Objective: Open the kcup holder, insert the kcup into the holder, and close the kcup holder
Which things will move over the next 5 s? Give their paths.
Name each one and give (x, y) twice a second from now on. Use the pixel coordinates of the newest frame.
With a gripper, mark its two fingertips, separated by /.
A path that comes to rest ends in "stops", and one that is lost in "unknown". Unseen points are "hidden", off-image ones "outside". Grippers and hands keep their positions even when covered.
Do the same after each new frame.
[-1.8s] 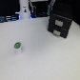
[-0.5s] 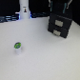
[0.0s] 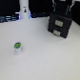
black k-cup holder drawer with silver handle: (61, 19) (61, 19) (61, 19) (61, 19) (61, 19) (61, 19) (61, 19) (61, 19) (60, 20) (60, 21) (60, 22)
robot gripper: (54, 12)/(66, 14) (56, 15)/(66, 19) (56, 18)/(65, 21) (56, 20)/(64, 22) (56, 22)/(63, 24) (56, 22)/(63, 25) (56, 22)/(63, 25) (56, 22)/(63, 25) (55, 24)/(62, 26) (54, 26)/(62, 28) (53, 28)/(62, 31)

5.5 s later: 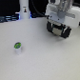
black k-cup holder drawer with silver handle: (60, 24) (59, 24) (59, 24) (59, 25) (59, 27) (58, 28) stops
robot gripper: (53, 30)/(62, 33) (53, 30)/(62, 33) (52, 30)/(61, 33) (52, 32)/(61, 35) (51, 34)/(60, 37) (50, 36)/(60, 39) (49, 37)/(61, 43) (45, 36)/(58, 44) (40, 33)/(52, 44) (37, 31)/(44, 44) (32, 30)/(35, 44)

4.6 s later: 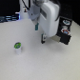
white k-cup with green lid: (18, 48) (18, 48) (18, 48) hidden (18, 48) (18, 48) (19, 46) (26, 34) (34, 22) (42, 15) (49, 12)
robot gripper: (37, 30)/(43, 44) (31, 30)/(33, 44) (25, 33)/(26, 47) (19, 38)/(19, 52) (18, 43)/(17, 57) (18, 45)/(17, 55) (19, 42)/(18, 52) (24, 30)/(26, 38) (31, 18)/(34, 24) (39, 12)/(44, 17) (46, 9)/(52, 13)

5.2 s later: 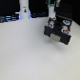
white k-cup with green lid: (52, 11) (56, 12) (57, 16) (56, 20) stops
robot gripper: (49, 9)/(55, 12) (52, 10)/(59, 12) (53, 12)/(61, 14) (53, 13)/(63, 16) (56, 12)/(66, 15) (57, 12)/(62, 14) (57, 13)/(58, 13) (57, 14)/(58, 14) (56, 13)/(59, 14) (53, 12)/(61, 15) (52, 13)/(61, 17)

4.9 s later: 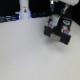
white k-cup with green lid: (56, 20) (56, 20) (56, 20) (56, 20) (56, 19) (59, 18) (61, 17) (61, 18) (61, 19) (60, 20) (59, 22)
robot gripper: (52, 12)/(61, 16) (51, 15)/(60, 20) (51, 16)/(59, 21) (51, 17)/(59, 22) (53, 17)/(59, 20) (56, 15)/(62, 18) (58, 15)/(65, 17) (58, 15)/(65, 18) (58, 16)/(64, 19) (57, 17)/(63, 20) (56, 20)/(63, 22)

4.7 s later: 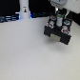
white k-cup with green lid: (60, 20) (59, 23) (58, 25) (58, 26) (58, 26) (58, 26) (58, 26) (58, 26) hidden hidden hidden
black k-cup holder drawer with silver handle: (58, 28) (58, 28) (58, 28) (58, 28) (58, 28) (58, 28) (58, 28) (58, 28) (58, 28) (59, 27) (59, 25)
robot gripper: (57, 18)/(63, 20) (56, 21)/(62, 23) (56, 23)/(62, 25) (56, 22)/(64, 25) (55, 19)/(67, 23) (52, 19)/(65, 23) (48, 24)/(62, 29) (47, 32)/(61, 37) (49, 38)/(63, 42) (51, 39)/(64, 41) (55, 38)/(65, 38)

